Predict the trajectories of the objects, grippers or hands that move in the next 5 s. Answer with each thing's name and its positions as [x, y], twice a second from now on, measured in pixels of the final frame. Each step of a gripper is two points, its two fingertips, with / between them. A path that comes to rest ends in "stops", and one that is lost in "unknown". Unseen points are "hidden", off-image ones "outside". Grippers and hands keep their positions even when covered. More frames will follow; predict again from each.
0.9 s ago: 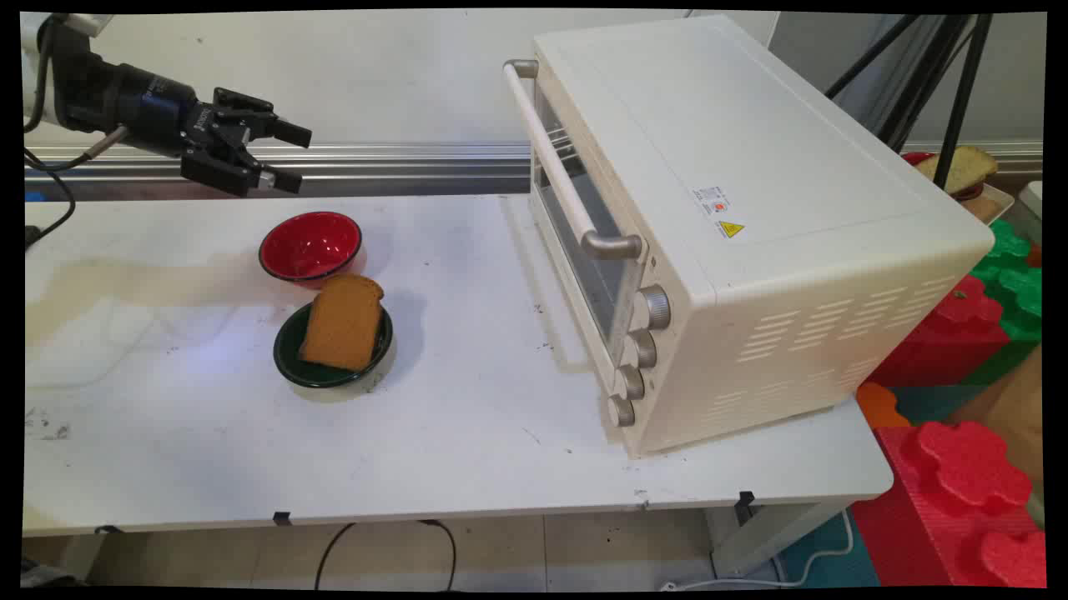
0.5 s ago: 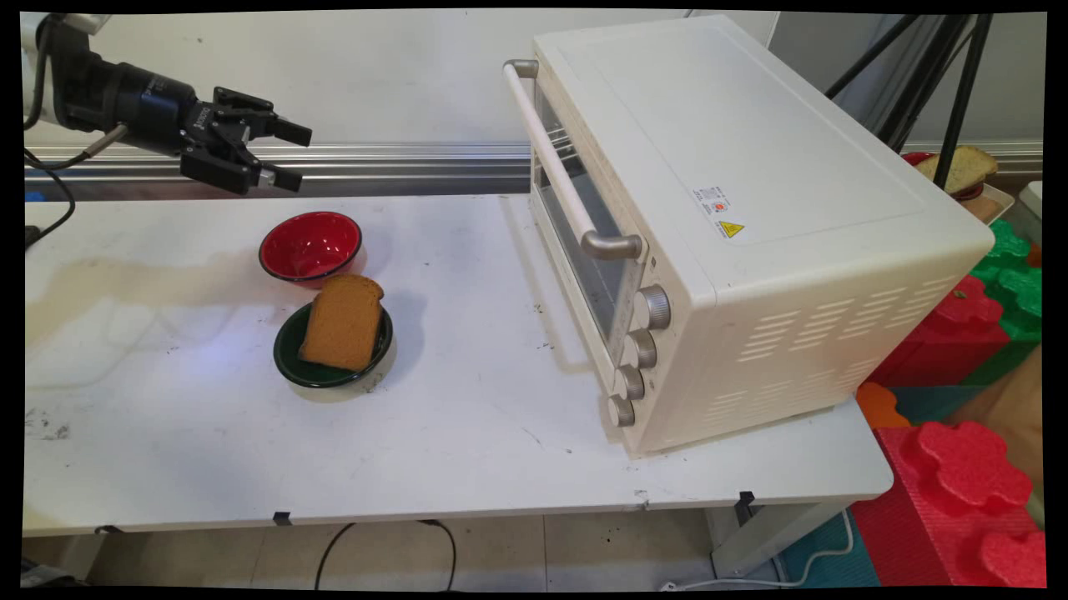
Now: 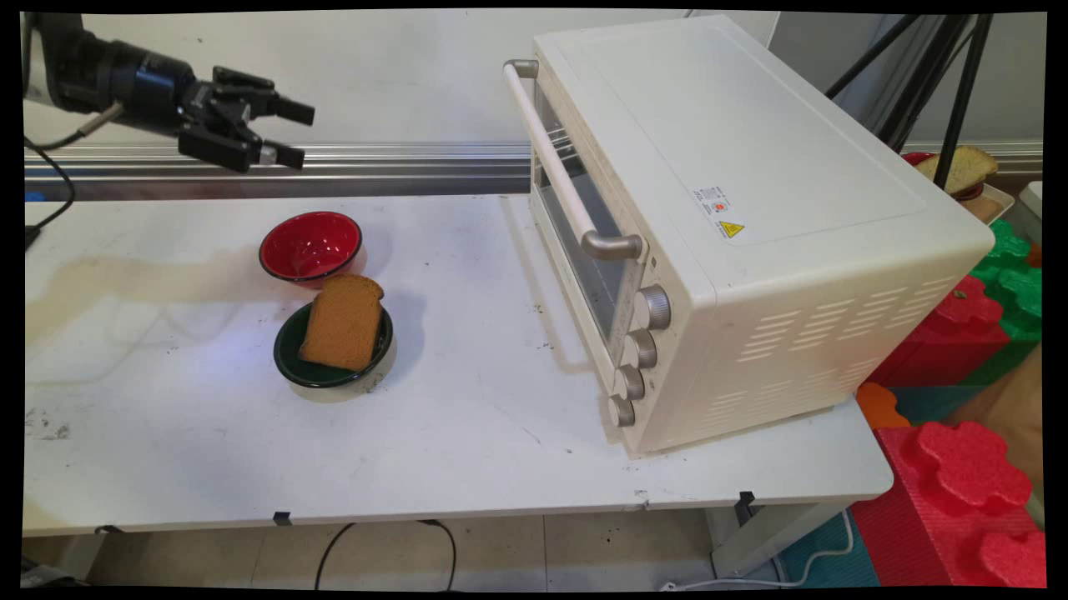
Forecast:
toaster oven glass door with handle: [576, 215] [576, 215] [576, 215] [576, 215] [576, 215] [576, 215] [576, 215] [575, 215] [570, 217] [562, 220] [547, 226]
black two-finger gripper: [302, 160]/[312, 117] [326, 104]/[337, 62] [390, 61]/[394, 22] [459, 62]/[457, 20] [503, 87]/[499, 47] [531, 101]/[530, 78] [542, 112]/[544, 103] [552, 124]/[555, 116] [548, 134]/[552, 125] [540, 145]/[545, 136] [515, 160]/[520, 151]

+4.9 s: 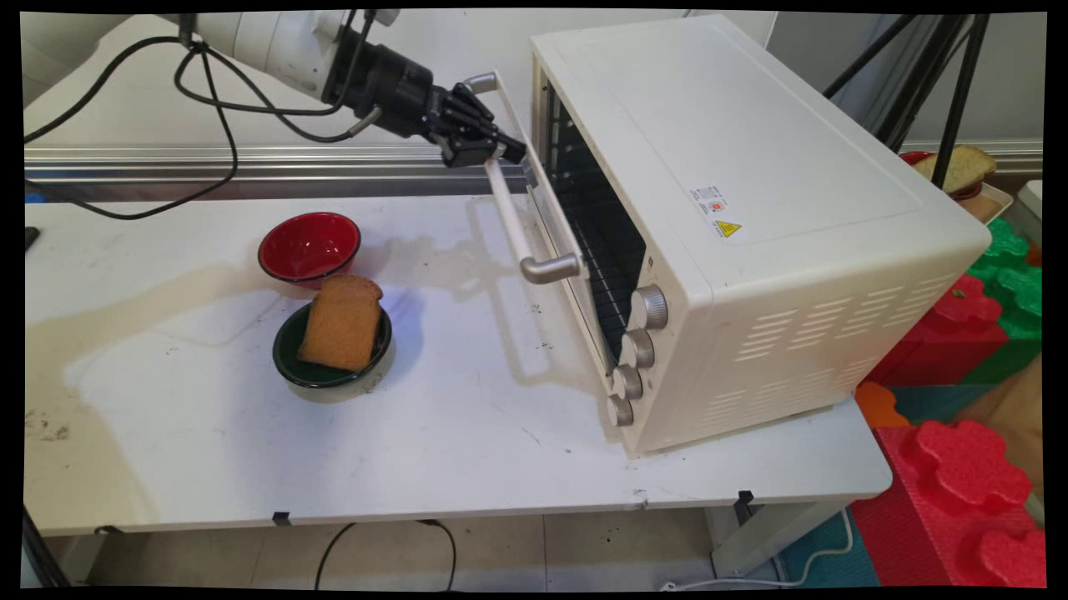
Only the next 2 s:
toaster oven glass door with handle: [549, 225] [533, 236] [518, 249] [503, 262] [487, 275]
black two-finger gripper: [519, 157]/[524, 148] [488, 180]/[493, 172] [461, 204]/[466, 196] [435, 229]/[440, 219] [409, 253]/[414, 243]

